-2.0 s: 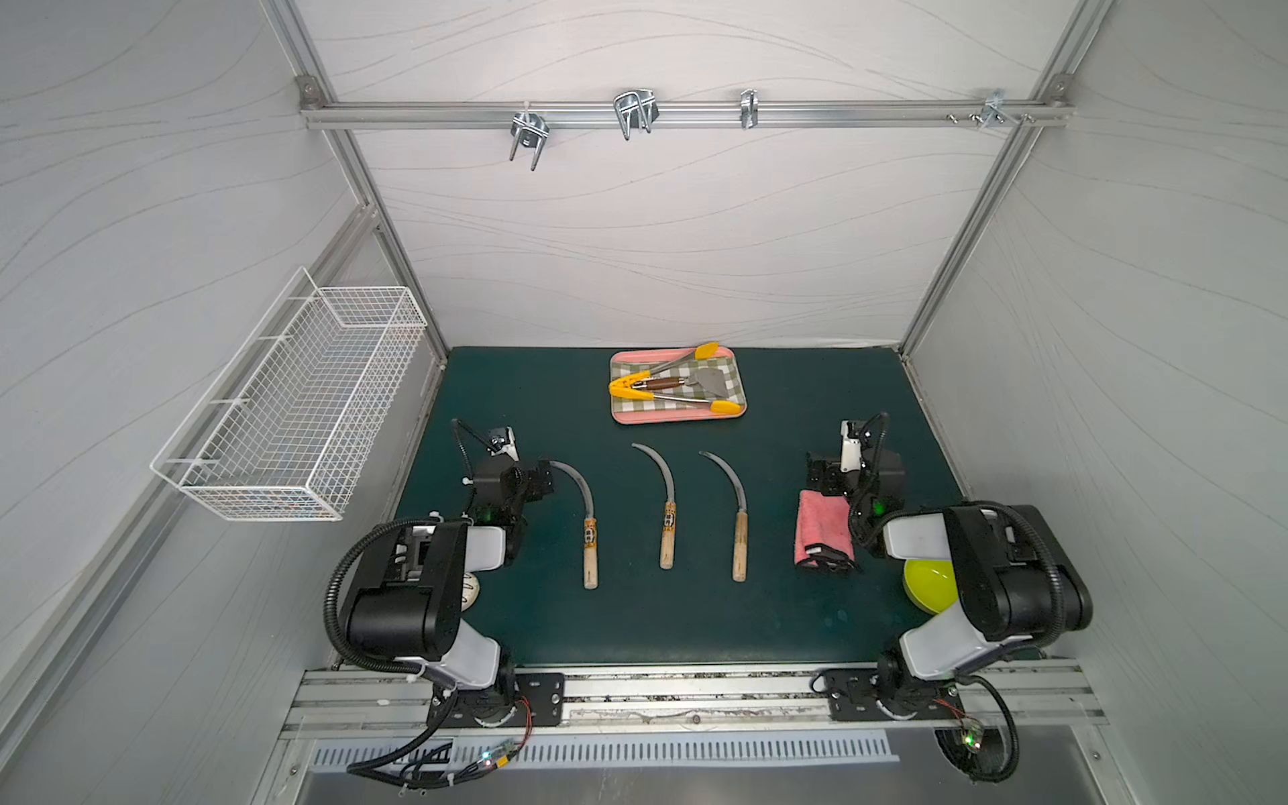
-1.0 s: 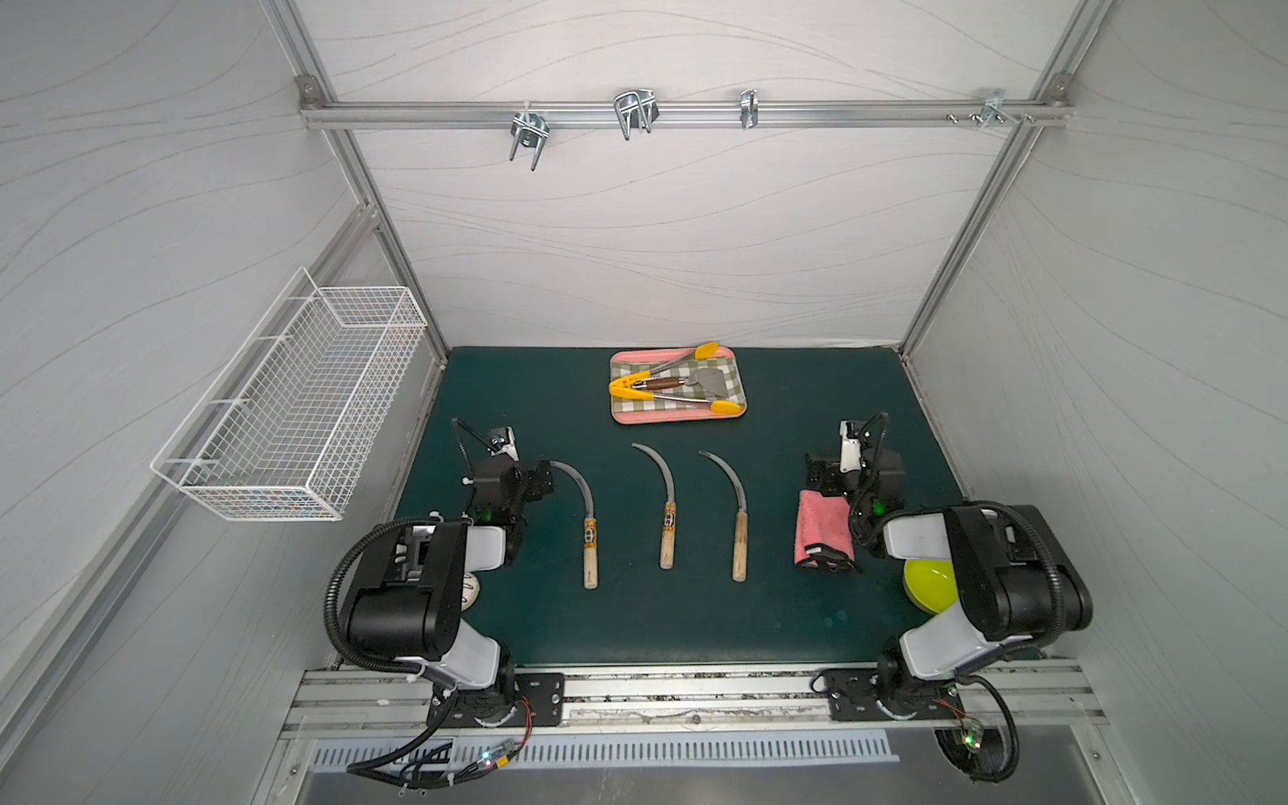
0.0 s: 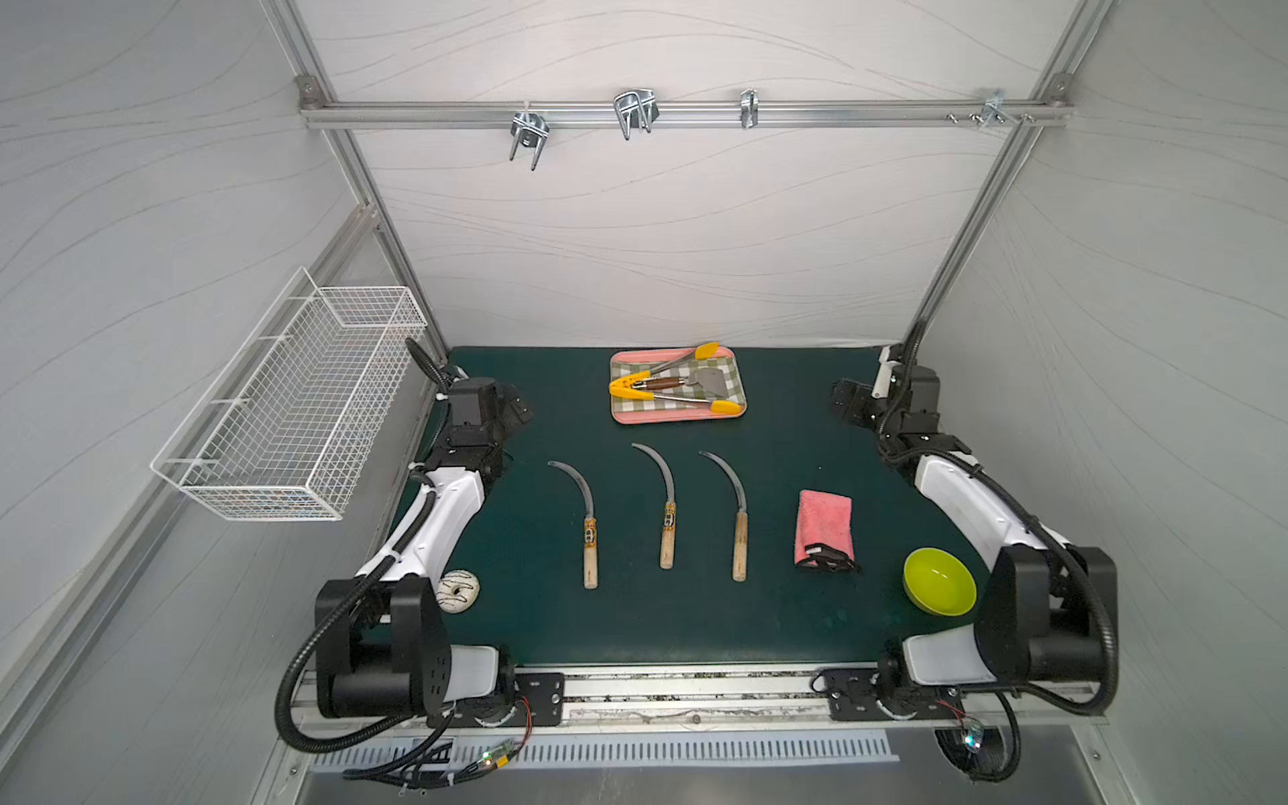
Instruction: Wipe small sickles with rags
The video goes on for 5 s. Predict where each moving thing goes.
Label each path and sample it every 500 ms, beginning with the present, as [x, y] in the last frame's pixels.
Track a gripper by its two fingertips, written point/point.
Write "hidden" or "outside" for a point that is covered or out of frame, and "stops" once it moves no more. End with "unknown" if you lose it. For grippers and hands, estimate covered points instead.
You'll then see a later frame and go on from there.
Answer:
pink rag with black trim: [823, 529] [823, 529] [823, 529] [823, 529] [823, 531] [815, 519] [825, 493] [836, 489] stops
left gripper: [529, 421]/[523, 402] [576, 488]/[569, 463] [605, 530]/[602, 503] [619, 545]/[616, 517] [626, 553]/[626, 525] [670, 572]/[674, 541] [724, 572]/[739, 547] [732, 565]/[754, 554] [732, 560]/[753, 555] stops
right gripper: [833, 409]/[835, 386] [800, 460]/[804, 432] [795, 506]/[805, 483] [799, 518]/[835, 513] [815, 527]/[835, 527] [813, 513]/[825, 509] [827, 489]/[831, 479] [836, 484]/[840, 474] stops

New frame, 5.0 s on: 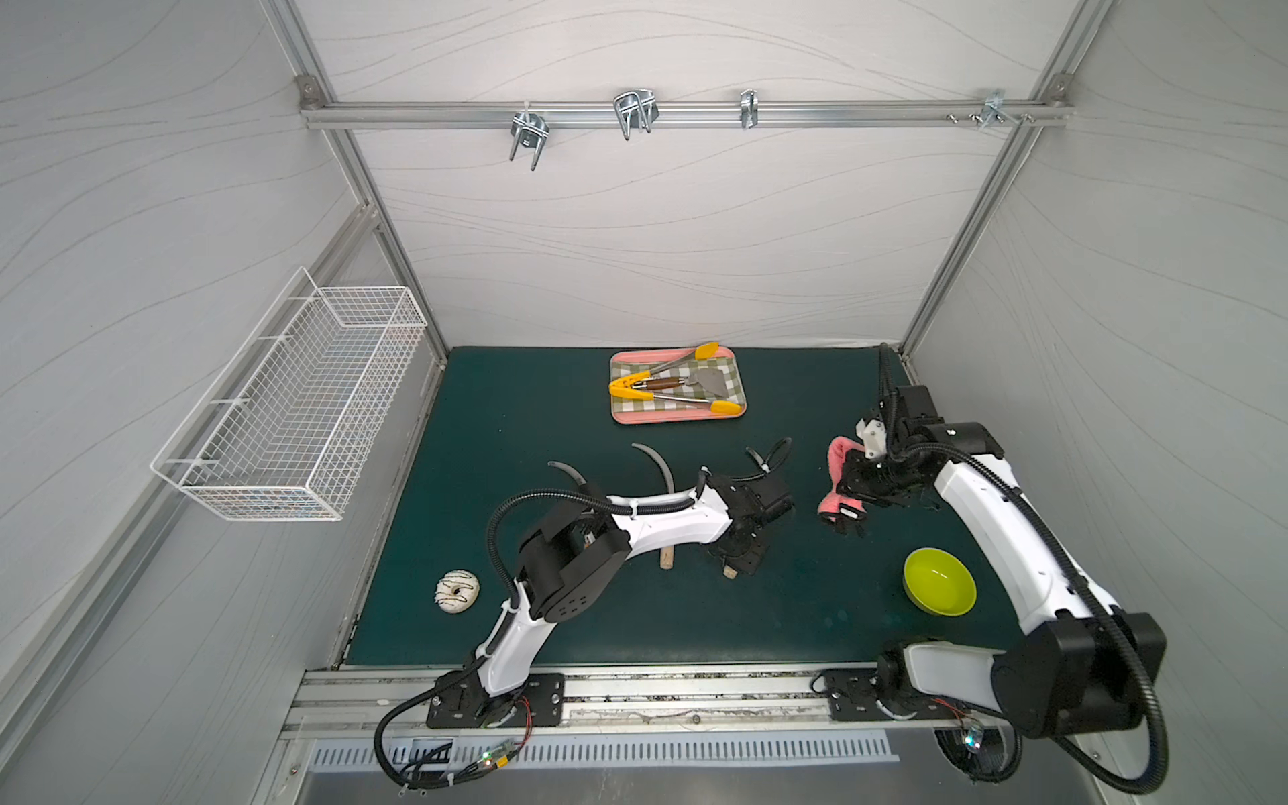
pink rag with black trim: [843, 483] [843, 483] [841, 483] [833, 486] [823, 489] [797, 494] [780, 504] [767, 515] [760, 520] [775, 507] [785, 503]
right gripper: [843, 481]/[847, 471] [843, 481]/[847, 471] [841, 481]/[845, 471] [831, 484]/[835, 474] [821, 488]/[825, 478] [797, 492]/[799, 482] [780, 501]/[782, 491] [767, 511]/[768, 501] [760, 516]/[760, 506] [778, 503]/[776, 493] [788, 499]/[785, 490]

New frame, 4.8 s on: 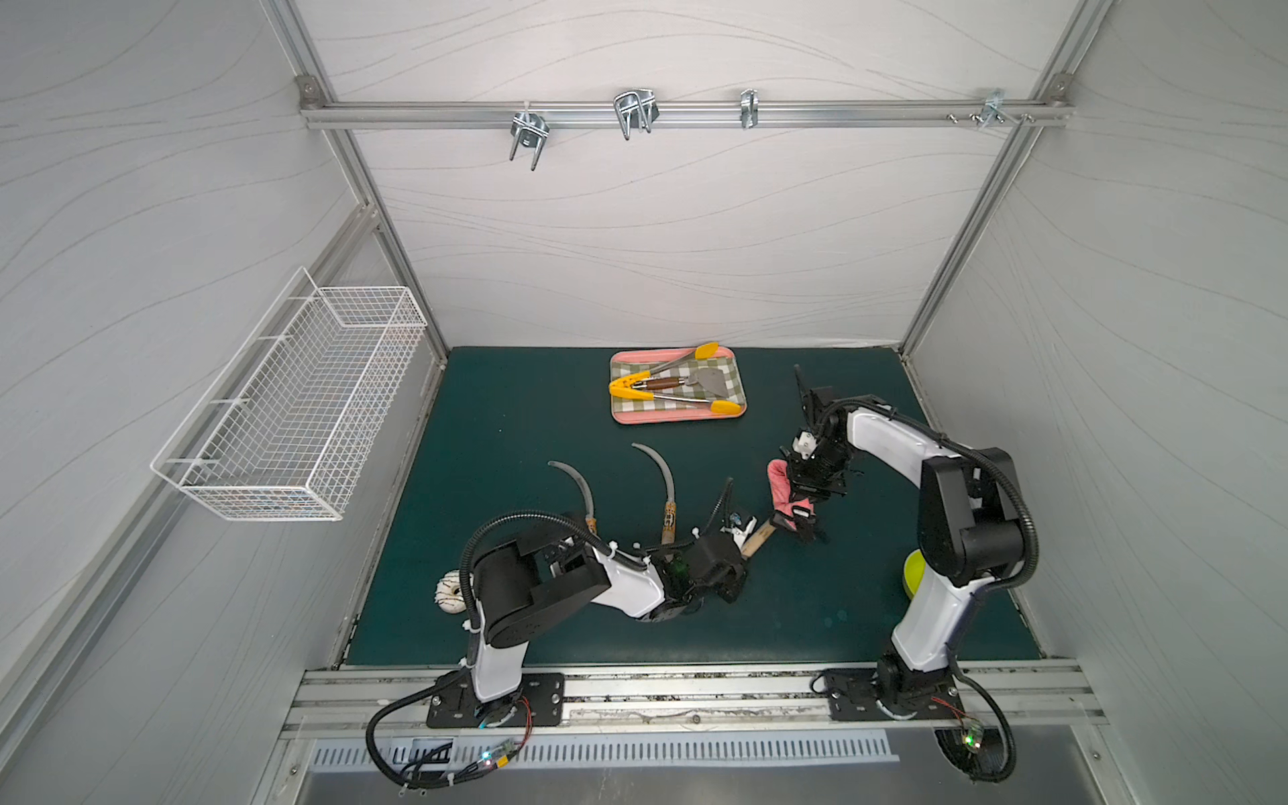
pink rag with black trim: [789, 499] [779, 509] [763, 520] [774, 505] [781, 500] [772, 516] [788, 501] [820, 475] [835, 473] [834, 473] [818, 466]
left gripper: [735, 549]/[747, 561] [735, 549]/[747, 561] [735, 551]/[747, 561] [736, 550]/[748, 561] [736, 549]/[748, 561] [735, 548]/[747, 560] [739, 542]/[751, 554] [746, 533]/[760, 543] [751, 527]/[767, 535] [750, 527]/[766, 536] [742, 536]/[758, 546]
right gripper: [793, 495]/[791, 485] [780, 505]/[777, 497] [764, 516]/[761, 507] [775, 502]/[775, 492] [782, 498]/[785, 488] [775, 514]/[777, 504] [791, 502]/[794, 492] [822, 480]/[826, 470] [837, 479]/[841, 469] [836, 479]/[840, 469] [821, 469]/[823, 459]

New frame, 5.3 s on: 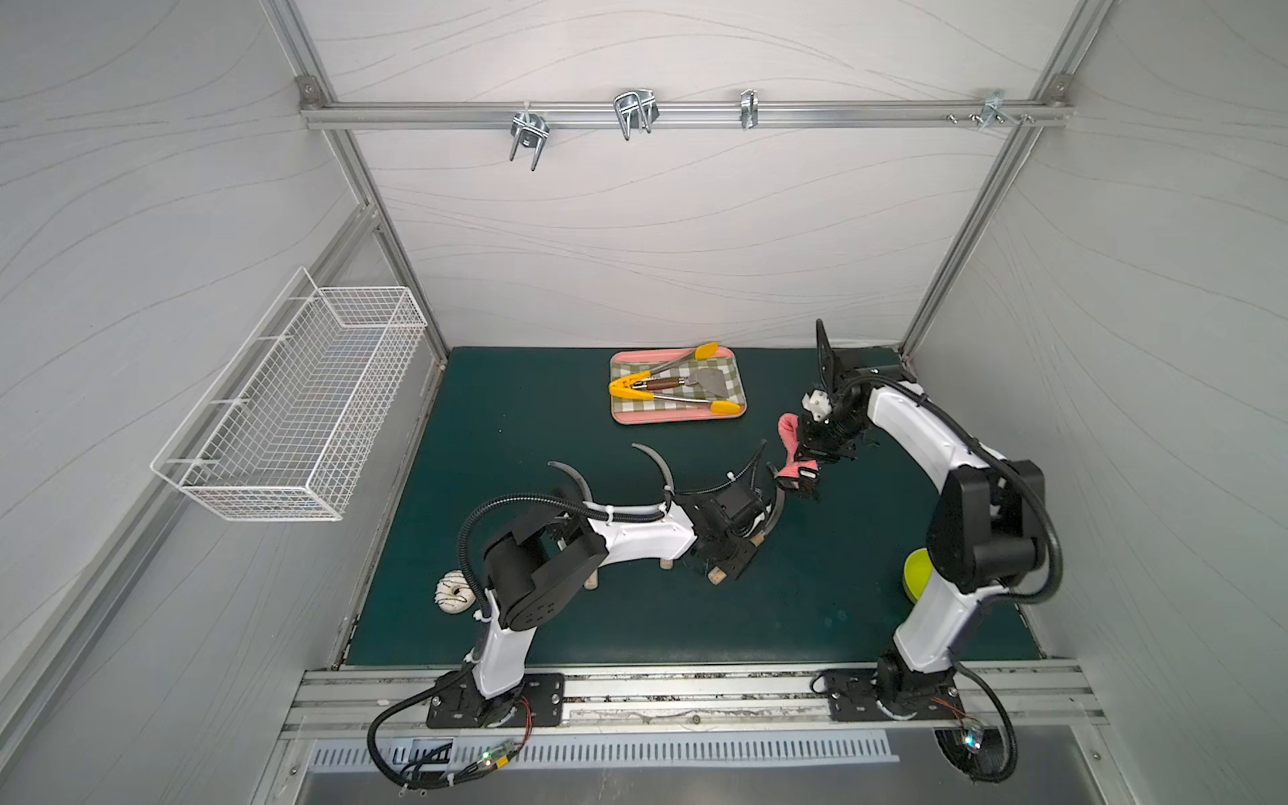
pink rag with black trim: [795, 455] [779, 463] [781, 491] [778, 494] [774, 483] [767, 475] [771, 499] [769, 479] [769, 485] [773, 517] [791, 510]
right gripper: [799, 455]/[799, 445] [781, 461]/[779, 451] [781, 491]/[777, 481] [777, 493]/[777, 483] [776, 483]/[776, 472] [771, 475]/[769, 465] [772, 498]/[773, 488] [772, 479]/[772, 469] [772, 487]/[770, 476] [773, 519]/[773, 509] [792, 512]/[795, 502]

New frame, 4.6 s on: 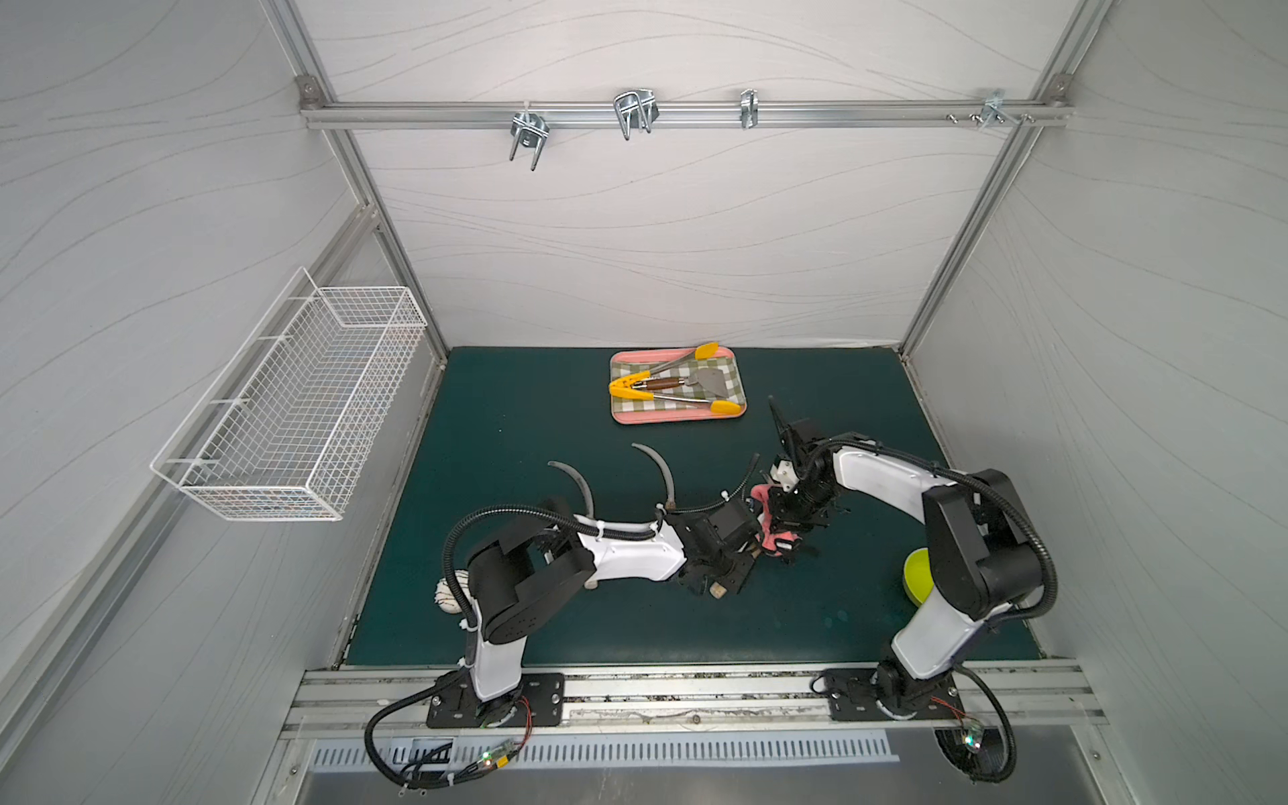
small sickle with wooden handle: [753, 545] [768, 537] [769, 535] [767, 531] [768, 529] [759, 507] [747, 479] [751, 460] [742, 447] [735, 433] [735, 431]
pink rag with black trim: [775, 523] [795, 506] [804, 498] [805, 497] [810, 495] [802, 475] [791, 451] [775, 437] [755, 458] [761, 463] [773, 426]
left gripper: [732, 559]/[749, 568] [741, 551]/[754, 562] [749, 543]/[761, 555] [759, 532]/[771, 544] [762, 528]/[774, 538] [757, 509]/[764, 511] [751, 487]/[751, 479] [755, 469]/[753, 460] [743, 458]/[741, 449] [739, 443]/[737, 436] [739, 437]/[737, 429]
right gripper: [775, 525]/[775, 515] [797, 508]/[800, 498] [806, 502]/[810, 492] [807, 501]/[811, 491] [810, 500]/[814, 489] [804, 481]/[807, 472] [795, 459]/[797, 451] [772, 447]/[774, 440] [749, 470]/[751, 462] [757, 474]/[759, 467] [773, 435]/[774, 427]

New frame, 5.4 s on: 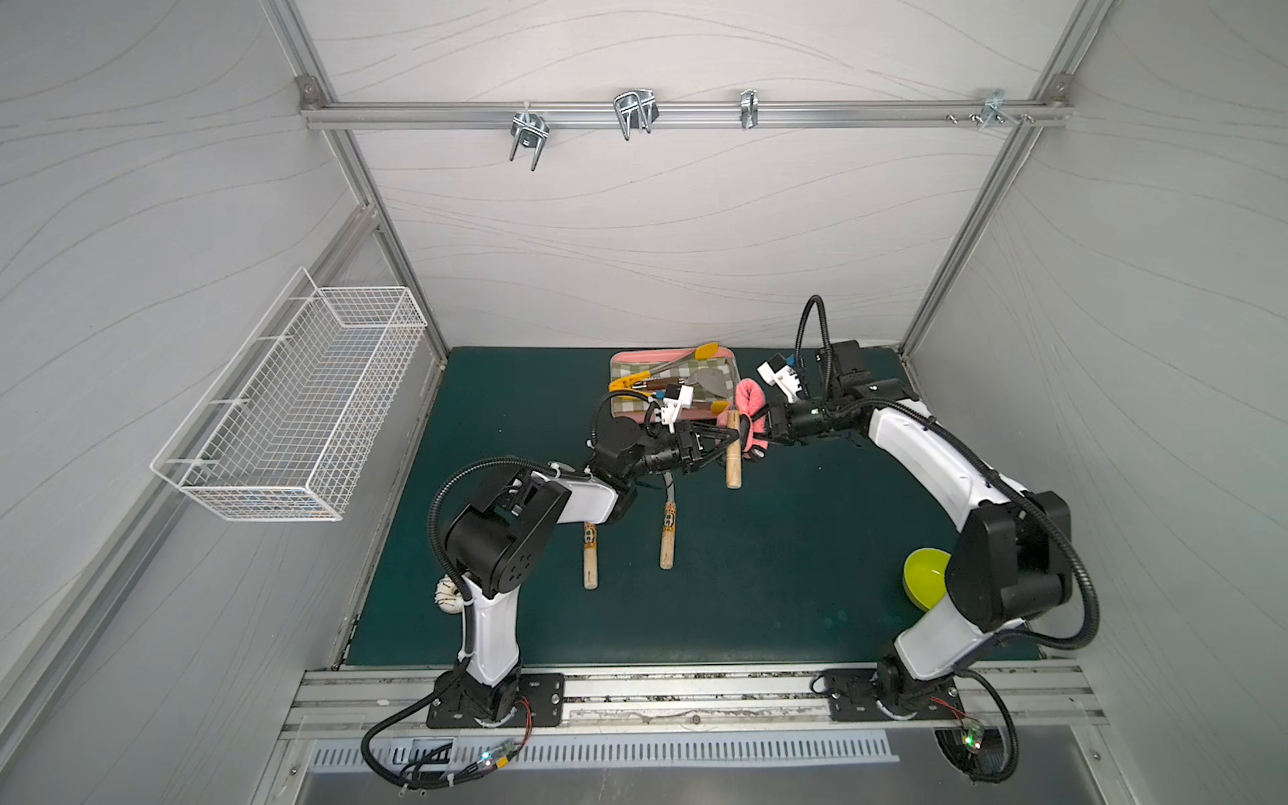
small sickle with wooden handle: [735, 431] [739, 427] [733, 435] [727, 447] [721, 460] [714, 473] [724, 486] [728, 492] [727, 484] [724, 471] [722, 469]
pink rag with black trim: [753, 417] [739, 501] [762, 496] [767, 503] [767, 512] stops
left gripper: [739, 439]/[737, 431] [745, 433]/[743, 425] [738, 443]/[736, 435] [732, 455]/[730, 446] [726, 467]/[724, 459] [721, 479]/[718, 471] [731, 494]/[729, 482] [735, 503]/[733, 486] stops
right gripper: [753, 427]/[753, 417] [745, 505]/[745, 495] [763, 502]/[765, 493] [764, 501]/[768, 487] [762, 500]/[767, 479] [759, 499]/[767, 471] [737, 488]/[743, 469] [728, 481]/[732, 469] [726, 472]/[732, 462] [724, 460]/[730, 452] [722, 459]/[728, 451]

